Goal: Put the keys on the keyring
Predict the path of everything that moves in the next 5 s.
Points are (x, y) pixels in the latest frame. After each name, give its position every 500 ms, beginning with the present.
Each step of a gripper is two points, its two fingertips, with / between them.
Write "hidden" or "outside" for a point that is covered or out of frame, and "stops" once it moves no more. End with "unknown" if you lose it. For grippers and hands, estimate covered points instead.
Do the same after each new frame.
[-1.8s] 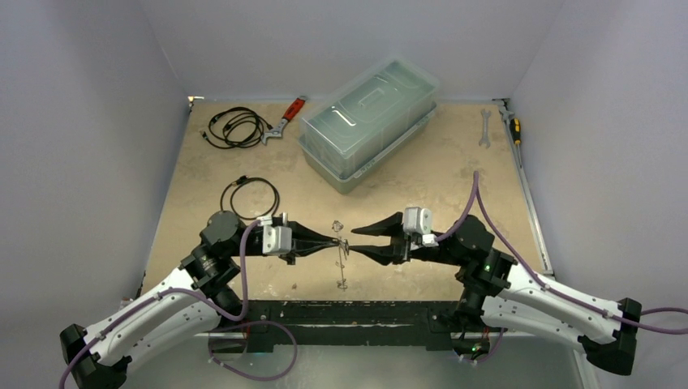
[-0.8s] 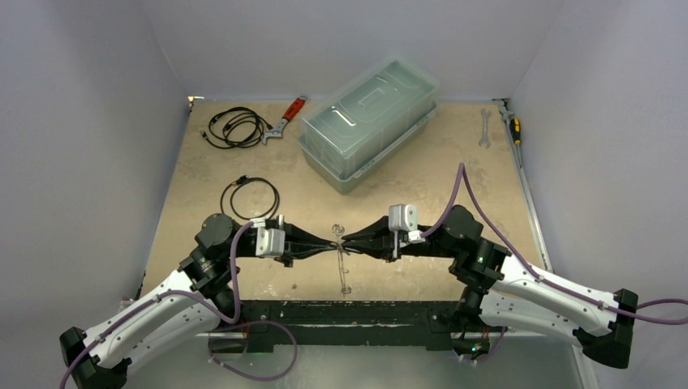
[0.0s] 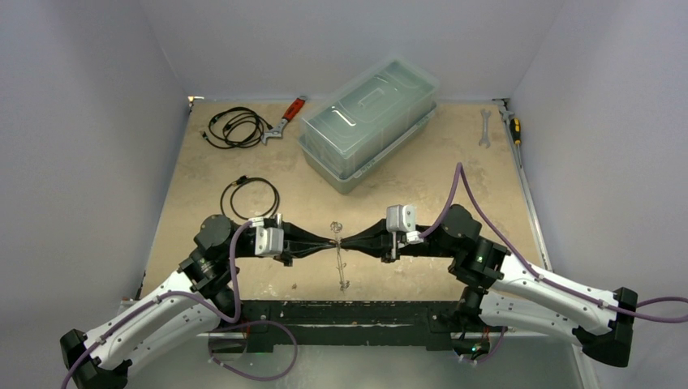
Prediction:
robot's left gripper: (336, 243)/(336, 244) (335, 242)/(335, 244) (335, 240)/(335, 242) (334, 241)/(334, 243) (334, 240)/(334, 242) (334, 241)/(334, 243) (334, 241)/(334, 243) (334, 241)/(334, 243) (333, 240)/(333, 242) (333, 245)/(333, 247) (332, 228)/(333, 251)
robot's right gripper: (341, 240)/(341, 240) (340, 240)/(340, 240) (337, 240)/(337, 240) (339, 241)/(339, 241) (340, 246)/(343, 229) (343, 239)/(346, 222) (338, 242)/(340, 230) (335, 242)/(336, 233) (331, 240)/(331, 238) (330, 244)/(330, 244) (330, 247)/(330, 247)

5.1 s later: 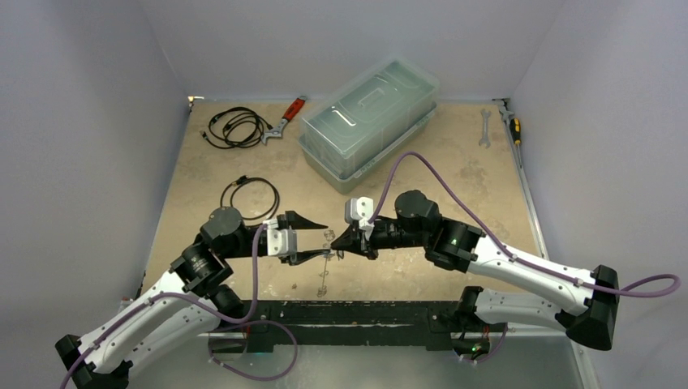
key with blue tag: hidden (354, 254) hidden (326, 259) (323, 259) (326, 256) (325, 257) hidden hidden (319, 254) (330, 253)
robot's left gripper: (329, 229)/(330, 249) (326, 235)/(326, 248) (328, 236)/(328, 247) (331, 241)/(331, 247) stops
robot's right gripper: (331, 244)/(331, 244) (332, 240)/(332, 240) (333, 243)/(333, 243) (332, 246)/(332, 246) (332, 246)/(332, 246) (331, 247)/(331, 247) (331, 249)/(331, 249) (331, 247)/(331, 247) (338, 247)/(340, 225) (342, 246)/(344, 232) (339, 247)/(340, 237)

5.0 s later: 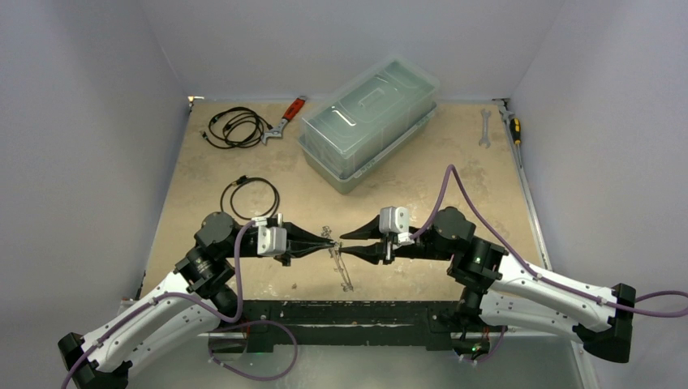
large flat metal keyring: (338, 259) (334, 259) (333, 261) (333, 260) (333, 261) (333, 256) (332, 254) (331, 257) (330, 258) (323, 255) (327, 261)

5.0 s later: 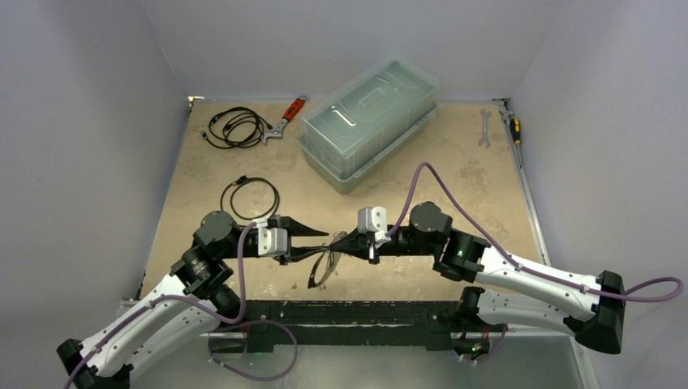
large flat metal keyring: (327, 261) (327, 261) (331, 266) (331, 268) (332, 268) (337, 268) (337, 266) (333, 264) (338, 259) (342, 260) (345, 258)
key with blue tag: hidden hidden hidden (346, 262) (351, 261) (362, 264) (363, 262) (328, 260) (319, 256) hidden hidden
robot's left gripper: (330, 235)/(331, 246) (326, 226)/(326, 241) (334, 238)/(332, 250) (332, 237)/(329, 255) (335, 242)/(333, 255) (336, 249)/(335, 255) (337, 254)/(336, 256) (337, 246)/(337, 247) stops
robot's right gripper: (330, 246)/(330, 246) (331, 249)/(331, 249) (335, 252)/(335, 252) (335, 251)/(335, 251) (334, 251)/(334, 251) (335, 251)/(335, 251) (336, 252)/(336, 252) (346, 239)/(352, 216) (344, 240)/(350, 222) (339, 249)/(343, 232) (336, 250)/(337, 240)

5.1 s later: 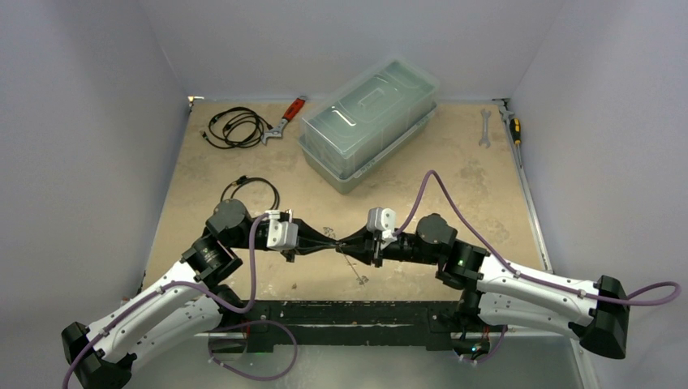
large flat metal keyring: (345, 256) (340, 256) (337, 257) (335, 241) (343, 239) (335, 257) (339, 250) (343, 241) (347, 233) (330, 224) (311, 214)
key with black tag: hidden hidden (340, 249) hidden hidden hidden hidden hidden (351, 229) hidden hidden
robot's left gripper: (339, 243)/(339, 244) (338, 242)/(338, 244) (338, 242)/(338, 243) (338, 239)/(338, 241) (338, 235)/(338, 237) (337, 234)/(337, 235) (339, 234)/(339, 236) (330, 204)/(339, 241) (289, 170)/(318, 195) (268, 164)/(303, 180) (252, 163)/(290, 173)
robot's right gripper: (336, 248)/(336, 243) (334, 252)/(336, 242) (335, 250)/(336, 247) (338, 243)/(338, 243) (343, 235)/(343, 235) (346, 234)/(346, 234) (342, 232)/(342, 232) (345, 222)/(345, 222) (349, 211)/(349, 211) (337, 204)/(337, 204) (302, 186)/(302, 186)

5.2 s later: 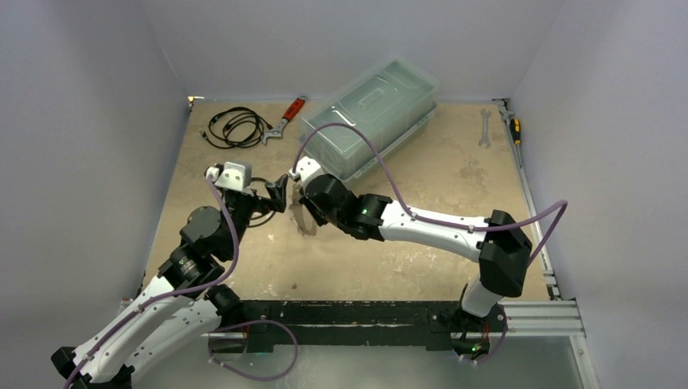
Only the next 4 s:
large flat metal keyring: (304, 211) (309, 231) (317, 240) stops
robot's right gripper: (313, 203)/(314, 203) (341, 228)/(341, 228) (355, 247)/(356, 247) (358, 249)/(359, 248) (353, 251)/(369, 235) (346, 221)/(374, 199) (387, 200)/(415, 186) (401, 200)/(428, 192) (399, 203)/(426, 193)

